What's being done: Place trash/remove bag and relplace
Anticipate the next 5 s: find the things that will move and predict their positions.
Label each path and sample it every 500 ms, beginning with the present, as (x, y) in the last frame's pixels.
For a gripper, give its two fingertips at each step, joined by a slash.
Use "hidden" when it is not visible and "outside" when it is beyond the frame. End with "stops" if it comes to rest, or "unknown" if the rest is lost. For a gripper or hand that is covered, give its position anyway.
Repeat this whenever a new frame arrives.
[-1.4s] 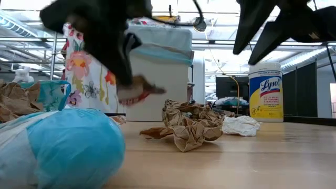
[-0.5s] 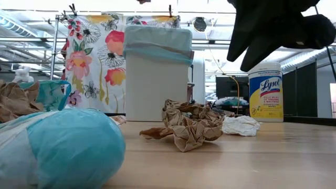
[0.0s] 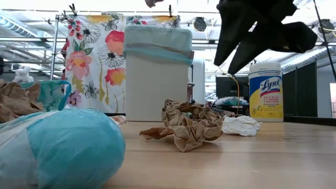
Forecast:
large crumpled brown paper: (17, 102) (17, 102) (17, 102) (17, 102) (17, 102) (17, 102) (17, 102) (14, 101) (9, 101) stops
robot's left gripper: outside (149, 17)/(149, 16) (151, 30)/(152, 29) (138, 13)/(139, 9) outside (94, 40)/(92, 27) (88, 95)/(89, 86) (91, 125)/(91, 119) (87, 133)/(87, 133) (121, 79)/(121, 78) (151, 53)/(153, 42)
robot's right gripper: (217, 63)/(229, 71) (223, 69)/(237, 76) (227, 73)/(241, 79) (236, 74)/(249, 79) (233, 58)/(243, 66) (245, 53)/(254, 62) (243, 48)/(252, 58) stops

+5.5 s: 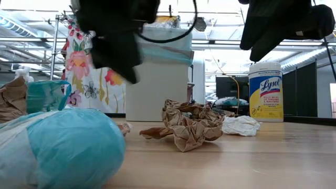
wide crumpled brown paper: (184, 136) (184, 136) (184, 136) (157, 132) (152, 131) stops
white printed wrapper: (121, 129) (120, 131) (123, 140) (130, 127) (131, 125) (131, 125) (131, 125) (132, 125) (133, 125) (141, 124) (143, 124)
robot's left gripper: (133, 80)/(135, 63) (102, 100)/(102, 90) (87, 150)/(85, 151) (114, 126)/(114, 126) (133, 61)/(133, 61) (121, 63)/(117, 57) (107, 108)/(96, 111) (116, 128)/(106, 136) (121, 134)/(120, 135) (133, 103)/(133, 104) (131, 36)/(131, 36)
robot's right gripper: (243, 47)/(252, 58) (242, 47)/(252, 58) (241, 46)/(251, 57) (242, 47)/(252, 58) (236, 57)/(246, 65) (233, 58)/(242, 65) (232, 56)/(241, 64) (231, 56)/(241, 64) (230, 56)/(240, 64) (230, 55)/(240, 63) (234, 55)/(244, 64)

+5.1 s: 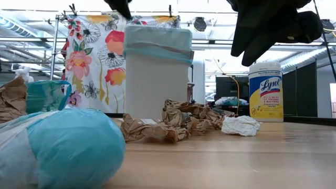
crumpled brown paper wad: (180, 113) (180, 113) (180, 113) (183, 111) (187, 98) (187, 68) (189, 13) (182, 1) (171, 24) hidden hidden
twisted brown paper: (206, 120) (206, 120) (206, 120) (212, 121) (223, 122) (226, 122) stops
crumpled white tissue: (240, 126) (240, 126) (240, 126) (246, 126) (259, 126) (264, 127) stops
robot's left gripper: (128, 21)/(128, 21) (99, 17)/(99, 17) (69, 39)/(69, 39) (66, 50)/(66, 50) (72, 51)/(72, 51) (80, 55)/(79, 54) (84, 59)/(83, 58) (84, 59)/(83, 58) (81, 61)/(81, 60) stops
robot's right gripper: (233, 54)/(243, 63) (208, 58)/(219, 66) (179, 68)/(192, 75) (166, 109)/(190, 117) (177, 112)/(179, 112) (172, 87)/(174, 89) (176, 25)/(176, 25) (178, 2)/(178, 2) (159, 28)/(161, 30) (165, 19)/(171, 25) (210, 27)/(218, 30)

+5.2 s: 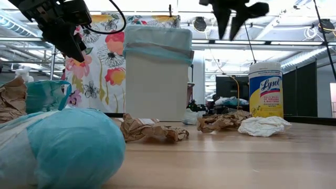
small grey and black wrapper: hidden hidden hidden hidden (226, 70) (198, 19) (173, 18) hidden hidden hidden hidden
robot's right gripper: (222, 41)/(231, 42) (223, 91)/(233, 92) (230, 114)/(240, 116) (234, 116)/(234, 116) (228, 61)/(228, 61) (195, 5)/(195, 5) (172, 20)/(175, 22) (185, 17)/(191, 22) (217, 49)/(226, 50) (217, 102)/(227, 104) (222, 123)/(231, 124)

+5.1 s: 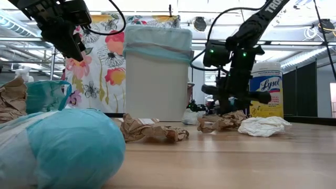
brown paper scrap: (219, 119) (233, 88) (239, 53) (211, 2) (172, 4) hidden hidden hidden hidden hidden hidden
pale plastic wad: (192, 117) (192, 117) (192, 117) (192, 117) (192, 117) (192, 117) (192, 117) (192, 117) (192, 117) (192, 118) (204, 98)
robot's right gripper: (225, 124)/(233, 125) (253, 111)/(253, 111) (248, 49)/(248, 49) outside outside (166, 24)/(172, 28) (192, 7)/(201, 13) (215, 30)/(226, 36) (192, 75)/(203, 81) (185, 114)/(197, 119) (196, 107)/(197, 108)

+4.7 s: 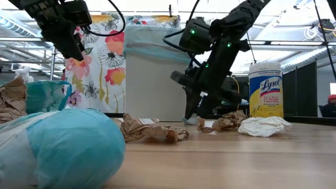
pale plastic wad: (192, 118) (212, 84) (206, 26) (182, 23) hidden hidden hidden hidden hidden hidden hidden
white printed wrapper: (143, 124) (143, 124) (143, 124) (143, 124) (143, 124) (143, 124) (143, 124) (143, 124) (143, 124) (140, 124) (129, 123)
robot's left gripper: (81, 60)/(81, 59) (81, 60)/(80, 59) (81, 60)/(81, 59) (85, 58)/(84, 56) (85, 58)/(84, 57) (85, 58)/(84, 57) (85, 58)/(84, 57) (82, 62)/(82, 61) (87, 78)/(87, 77) (86, 79)/(85, 78) (83, 81)/(82, 80)
robot's right gripper: (188, 121)/(196, 123) (211, 84)/(212, 84) (210, 20)/(210, 20) (178, 21)/(179, 21) (171, 27)/(177, 32) (188, 21)/(196, 27) (176, 33)/(185, 39) (161, 76)/(173, 82) (156, 102)/(167, 106) (140, 116)/(152, 123) (127, 115)/(133, 121)

